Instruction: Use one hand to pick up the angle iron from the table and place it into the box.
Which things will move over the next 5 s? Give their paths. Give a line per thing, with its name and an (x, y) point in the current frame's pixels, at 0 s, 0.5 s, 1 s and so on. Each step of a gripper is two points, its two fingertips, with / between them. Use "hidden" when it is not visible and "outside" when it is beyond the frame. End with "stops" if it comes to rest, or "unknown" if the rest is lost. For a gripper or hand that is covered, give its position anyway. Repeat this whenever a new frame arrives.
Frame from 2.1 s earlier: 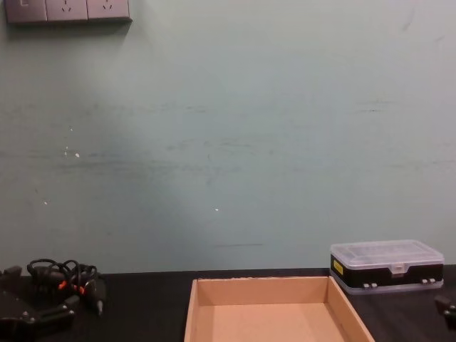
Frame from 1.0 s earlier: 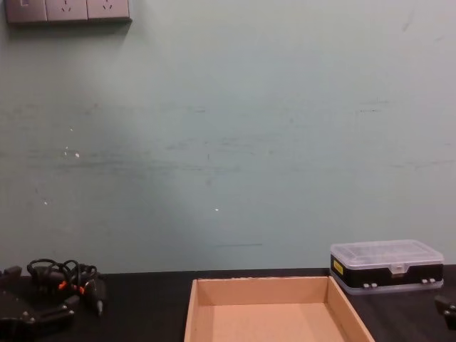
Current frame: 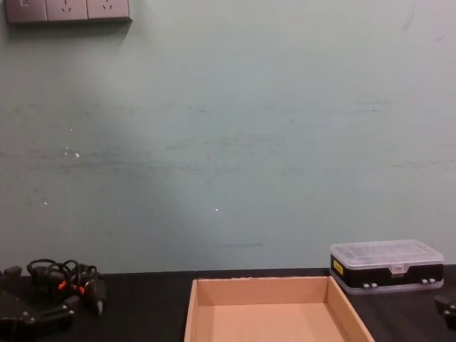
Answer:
robot's right gripper: (440, 304)/outside (440, 304)/outside (442, 307)/outside outside outside outside outside outside outside outside outside

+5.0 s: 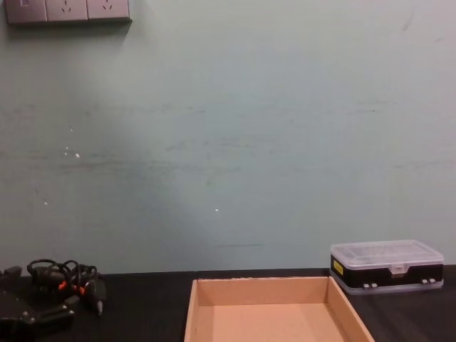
grey metal angle bracket: hidden hidden (316, 288) (315, 296) (313, 309) (312, 322) (313, 331) stops
robot's right gripper: outside (395, 327)/(397, 321) (338, 299)/(341, 295) (315, 311)/(319, 308) (316, 323)/(320, 319) (315, 329)/(323, 321) (315, 303)/(339, 279) (338, 302)/(365, 260) outside/(386, 294) outside outside

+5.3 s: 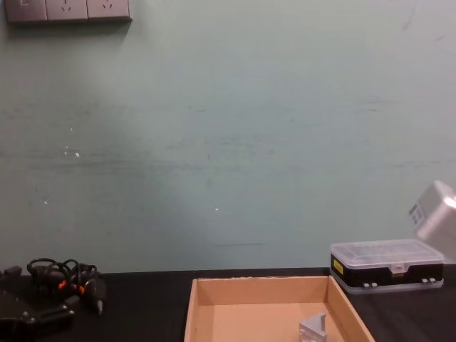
grey metal angle bracket: hidden hidden hidden hidden hidden hidden (321, 337) (303, 306) (278, 302) (266, 317) (265, 329)
robot's right gripper: outside outside outside outside outside outside outside (324, 299)/(327, 296) (293, 301)/(296, 298) (276, 323)/(279, 320) (278, 330)/(281, 327)

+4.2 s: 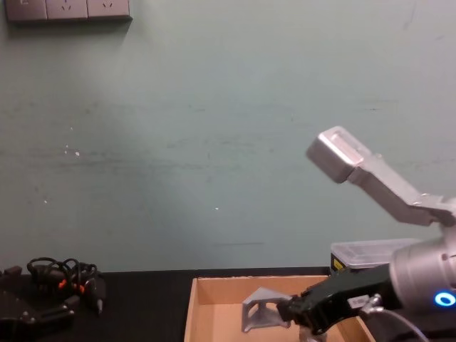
grey metal angle bracket: (267, 310) (266, 322) (264, 334) (271, 340) (274, 339) stops
robot's right gripper: (284, 311)/(287, 308) (276, 327)/(279, 324) (278, 333)/(282, 329) (273, 324)/(293, 304) (281, 289)/(319, 259) (266, 296)/(307, 262) outside/(284, 323) outside outside outside outside

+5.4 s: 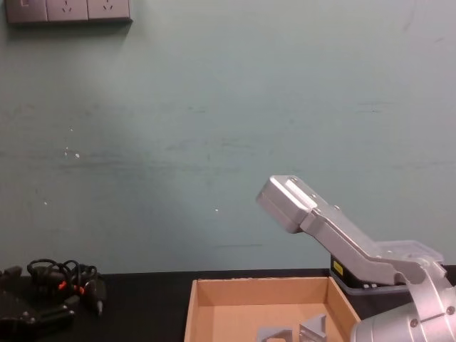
grey metal angle bracket: hidden hidden hidden (286, 269) (298, 277) (281, 286) (273, 297) (271, 304) (273, 309) (274, 313) (274, 314)
robot's right gripper: outside outside (230, 333)/(235, 330) (296, 252)/(300, 249) (309, 261)/(313, 258) (289, 269)/(293, 267) (279, 283)/(283, 281) (276, 290)/(281, 287) (269, 294)/(291, 282) (267, 283)/(309, 257) (295, 258)/(340, 223)

